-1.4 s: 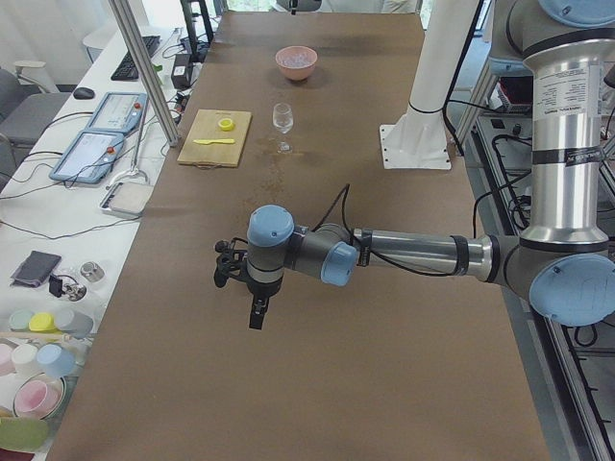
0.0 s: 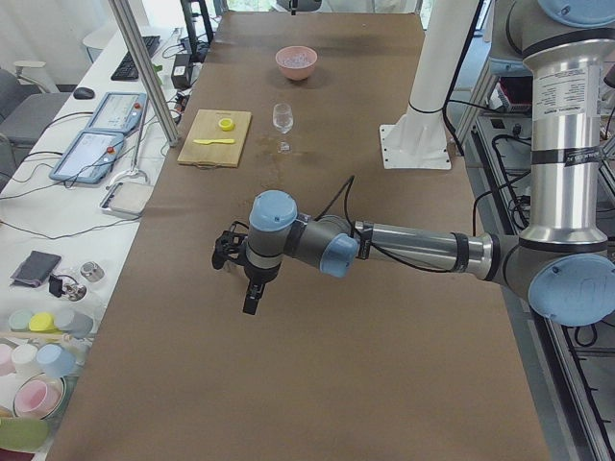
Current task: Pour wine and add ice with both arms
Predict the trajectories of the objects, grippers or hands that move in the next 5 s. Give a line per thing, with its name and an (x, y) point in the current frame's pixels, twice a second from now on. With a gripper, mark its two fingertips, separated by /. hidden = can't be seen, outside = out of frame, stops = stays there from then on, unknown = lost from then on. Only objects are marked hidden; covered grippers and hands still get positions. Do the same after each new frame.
robot's left gripper: (250, 311)/(260, 280) (249, 281)/(264, 256) (245, 266)/(261, 241) (243, 277)/(256, 251) (240, 274)/(251, 249) (236, 269)/(245, 245) (226, 266)/(234, 243) (218, 268)/(226, 246) stops

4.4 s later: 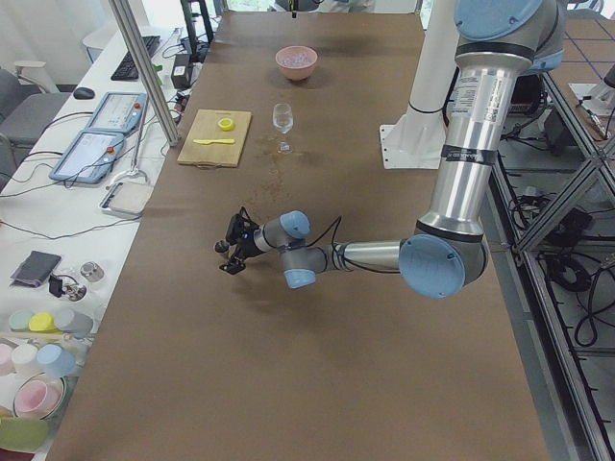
steel jigger: (225, 255) (225, 255) (225, 255) (223, 255) (222, 255) (220, 252) (217, 234) (220, 212) (222, 190) (225, 169) (225, 163)
robot's left gripper: (221, 268)/(228, 245) (221, 269)/(228, 247) (220, 269)/(227, 248) (219, 267)/(223, 253) (217, 267)/(221, 253) (215, 261)/(216, 254) (212, 240)/(214, 233) (211, 204)/(214, 197) (221, 180)/(224, 174) (223, 172)/(226, 165) (222, 167)/(226, 160)

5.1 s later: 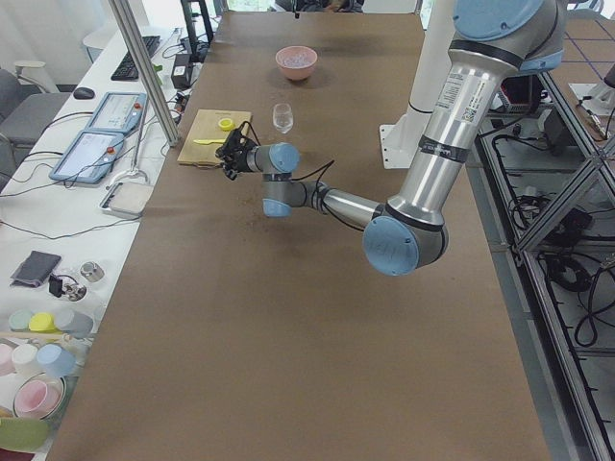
steel jigger: (225, 162) (234, 151) (244, 140) (251, 132) (256, 126) (260, 120) (264, 117) (267, 114) stops
robot's left gripper: (223, 165)/(226, 159) (223, 153)/(227, 147) (228, 135)/(233, 131) (248, 133)/(253, 130) (250, 128)/(255, 127) (252, 118)/(257, 118) (261, 112)/(265, 114) stops

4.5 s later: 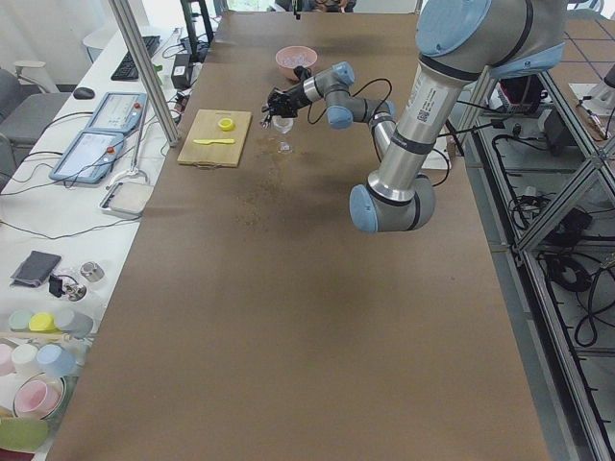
steel jigger: (270, 113) (269, 113) (268, 114) (263, 120) (259, 126) (248, 152) (232, 196) (219, 216) (217, 234) (216, 245) (215, 254)
robot's left gripper: (262, 112)/(266, 116) (262, 110)/(267, 115) (262, 111)/(266, 117) (261, 111)/(266, 117) (259, 115)/(263, 119) (243, 159)/(247, 158) (223, 202)/(226, 199) (209, 222)/(212, 217) (207, 241)/(211, 235) (205, 257)/(207, 250) (206, 264)/(208, 257)

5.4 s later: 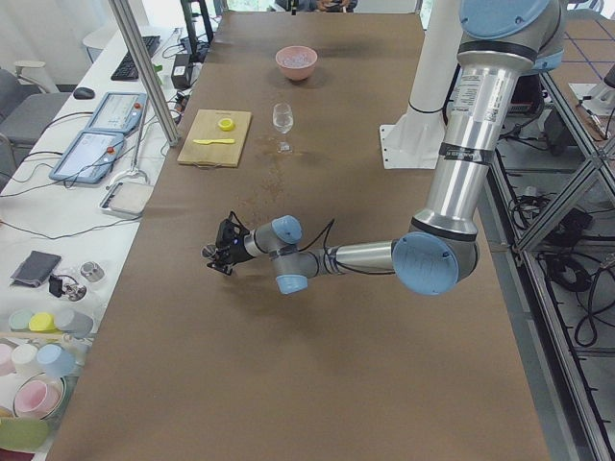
steel jigger: (214, 260) (218, 263) (222, 266) (226, 269) stops
robot's left gripper: (209, 266)/(211, 259) (211, 267)/(212, 260) (214, 272)/(215, 265) (217, 279)/(220, 265) (223, 287)/(229, 262) (245, 281)/(252, 255) (238, 279)/(242, 249) (238, 291)/(243, 259) (239, 296)/(243, 264) (238, 300)/(240, 267) (237, 302)/(238, 269)
robot's right gripper: (293, 17)/(290, 12) (293, 17)/(290, 12) (294, 17)/(290, 13) (294, 17)/(290, 13) (293, 17)/(289, 13) (291, 17)/(288, 13) (283, 19)/(281, 14) (282, 27)/(280, 22) (296, 49)/(295, 42) (307, 55)/(306, 48) (298, 61)/(298, 52)

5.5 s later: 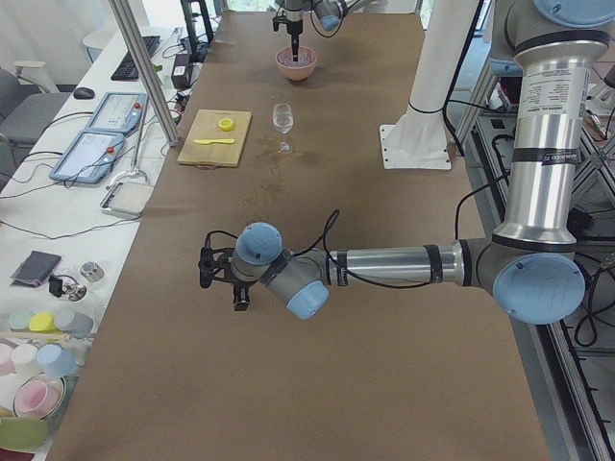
clear ice cube: (295, 61) (295, 60) (294, 59) (291, 69) (286, 82) (282, 96) (281, 99) (281, 102) (281, 110) (282, 118) (283, 126)
robot's right gripper: (296, 63)/(296, 55) (297, 62)/(297, 60) (296, 61)/(295, 59) (280, 63)/(281, 61) (278, 82)/(279, 81) (280, 97)/(281, 96) (280, 100)/(282, 98) (279, 102)/(280, 100) (277, 102)/(283, 95) (279, 74)/(284, 67) (278, 44)/(282, 36)

